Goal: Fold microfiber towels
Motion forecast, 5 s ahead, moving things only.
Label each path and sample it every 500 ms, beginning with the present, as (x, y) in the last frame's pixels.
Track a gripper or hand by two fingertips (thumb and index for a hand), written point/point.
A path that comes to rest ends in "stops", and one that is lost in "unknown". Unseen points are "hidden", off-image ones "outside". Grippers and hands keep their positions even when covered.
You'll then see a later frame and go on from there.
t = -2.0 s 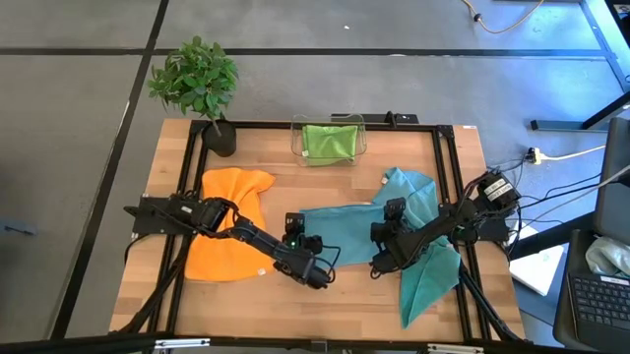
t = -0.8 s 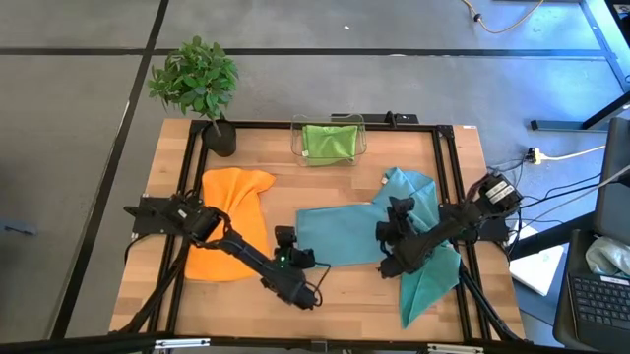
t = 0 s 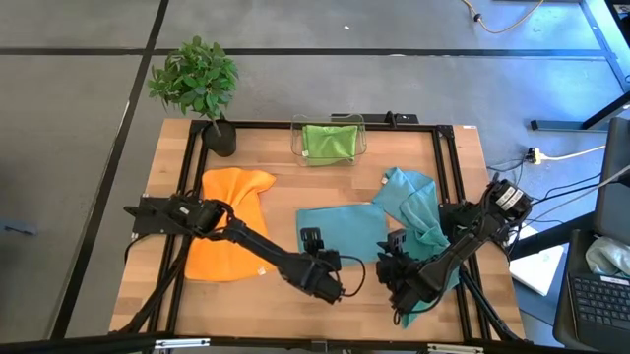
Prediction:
light blue folded microfiber towel: (342, 235) (341, 236) (337, 241) (332, 244) (326, 253) (321, 261) stops
robot's left gripper: (322, 243)/(323, 252) (309, 253)/(310, 261) (306, 265)/(307, 273) (301, 269)/(303, 278) (294, 281)/(300, 288) (299, 288)/(304, 296) (315, 287)/(319, 296) (309, 257)/(312, 265) (311, 259)/(313, 265) (315, 259)/(315, 259) (311, 263)/(311, 263)
robot's right gripper: (379, 252)/(379, 243) (386, 253)/(387, 244) (386, 253)/(386, 243) (381, 266)/(382, 256) (372, 281)/(373, 270) (366, 288)/(366, 277) (355, 286)/(354, 275) (352, 265)/(352, 255) (355, 269)/(354, 259) stops

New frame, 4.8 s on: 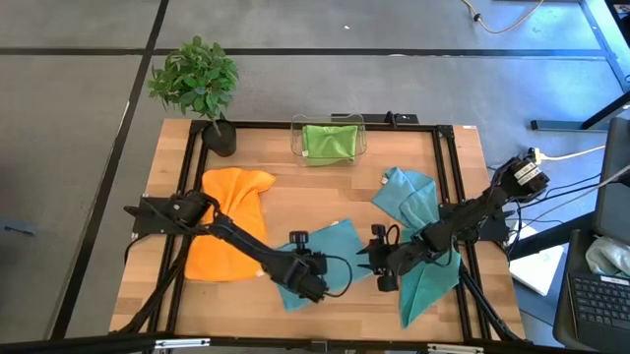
robot's left gripper: (310, 257)/(310, 257) (308, 266)/(308, 266) (310, 270)/(310, 270) (313, 267)/(313, 267) (318, 261)/(318, 261) (313, 253)/(313, 253) (319, 258)/(319, 259) (314, 262)/(314, 264) (318, 247)/(315, 257) (315, 243)/(312, 253) (311, 240)/(314, 249)
robot's right gripper: (358, 265)/(357, 255) (353, 264)/(352, 254) (351, 258)/(351, 249) (344, 244)/(344, 235) (340, 230)/(340, 220) (357, 242)/(355, 233) (354, 251)/(354, 241) (357, 257)/(356, 248) (367, 268)/(366, 259) (372, 271)/(370, 262) (372, 271)/(370, 262)

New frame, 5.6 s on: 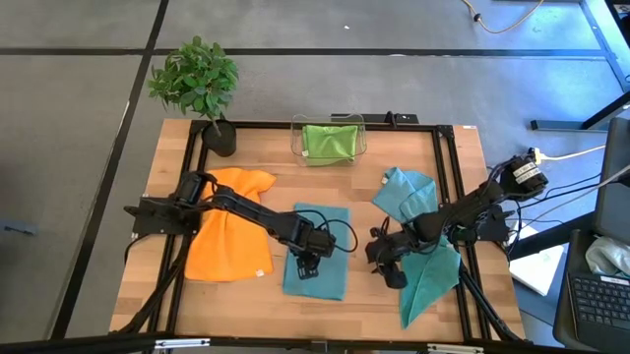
light blue folded microfiber towel: (317, 251) (317, 251) (317, 251) (317, 251) (318, 252) (319, 253) (320, 254) (320, 254) (320, 254) (321, 256) (325, 265)
robot's left gripper: (308, 250)/(310, 259) (309, 250)/(310, 261) (301, 267)/(303, 278) (293, 272)/(295, 282) (288, 278)/(291, 288) (280, 277)/(282, 287) (285, 284)/(282, 294) (290, 285)/(285, 293) (290, 285)/(286, 292) (289, 290)/(289, 290) (298, 305)/(298, 305)
robot's right gripper: (373, 274)/(370, 265) (364, 296)/(359, 286) (348, 301)/(342, 293) (346, 299)/(341, 291) (348, 300)/(343, 293) (347, 297)/(346, 297) (348, 298)/(345, 295) (348, 299)/(345, 295) (348, 299)/(346, 297) (347, 299)/(347, 299) (358, 313)/(357, 313)

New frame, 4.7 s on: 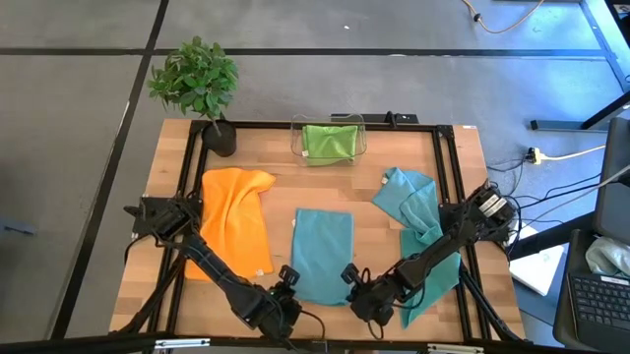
light blue folded microfiber towel: (322, 257) (328, 270) (329, 258) (329, 253) (332, 250) stops
robot's left gripper: (294, 293)/(294, 294) (298, 309)/(298, 309) (307, 267)/(307, 267) (306, 245)/(306, 246) (306, 243)/(306, 245) (308, 235)/(308, 240) (313, 241)/(314, 246) (318, 245)/(318, 250) (334, 252)/(334, 257) (340, 254)/(340, 260) (347, 260)/(347, 266)
robot's right gripper: (348, 300)/(348, 300) (361, 307)/(361, 307) (357, 262)/(357, 262) (359, 245)/(359, 244) (362, 243)/(362, 242) (363, 241)/(362, 236) (365, 235)/(365, 230) (367, 238)/(367, 233) (357, 248)/(356, 242) (355, 251)/(354, 245) (359, 261)/(357, 255)

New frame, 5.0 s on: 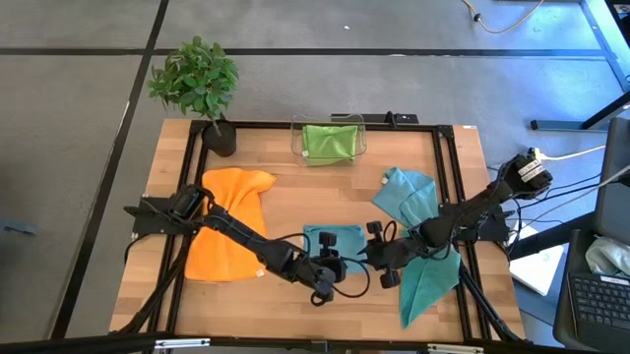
light blue folded microfiber towel: (335, 249) (335, 249) (335, 249) (335, 249) (335, 249) (335, 249) (335, 249) (335, 249) (335, 245) (333, 235) (320, 209)
robot's left gripper: (347, 260)/(347, 266) (347, 258)/(347, 264) (331, 260)/(330, 266) (325, 263)/(324, 269) (320, 259)/(320, 266) (319, 262)/(319, 270) (318, 263)/(319, 271) (318, 264)/(318, 271) (317, 264)/(317, 272) (309, 268)/(309, 276) (308, 267)/(309, 275)
robot's right gripper: (359, 261)/(357, 255) (358, 260)/(357, 254) (365, 280)/(360, 271) (357, 281)/(351, 266) (356, 286)/(350, 272) (351, 286)/(346, 273) (339, 277)/(335, 264) (338, 270)/(335, 259) (337, 261)/(337, 261) (337, 246)/(337, 245) (323, 205)/(323, 205)

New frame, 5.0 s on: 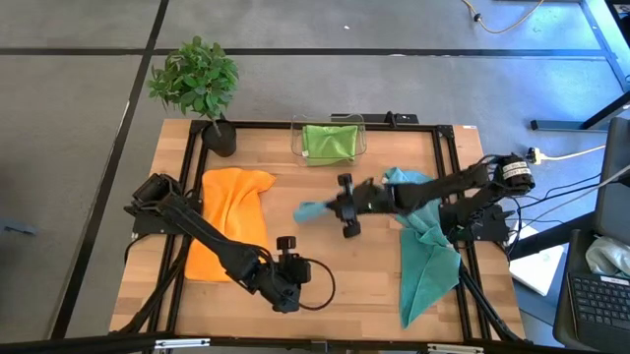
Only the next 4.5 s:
light blue folded microfiber towel: (320, 209) (323, 162) (324, 152) (326, 143) (328, 138) stops
human hand: outside outside outside (357, 338)/(365, 322) (357, 323)/(368, 305) (357, 322)/(371, 303) (360, 328)/(375, 309) outside outside outside
robot's left gripper: (308, 267)/(309, 275) (307, 268)/(308, 277) (307, 268)/(308, 276) (308, 267)/(309, 275) (308, 267)/(308, 275) (308, 267)/(309, 275) (308, 265)/(309, 274) (306, 254)/(308, 262) (277, 243)/(281, 250) (271, 264)/(274, 271)
robot's right gripper: (323, 205)/(323, 205) (325, 156)/(325, 155) (328, 142)/(328, 141) (323, 127)/(323, 127) (328, 120)/(329, 120) (330, 123)/(333, 114) (328, 123)/(333, 107) (325, 132)/(330, 114) (346, 198)/(344, 180) (370, 256)/(363, 239)

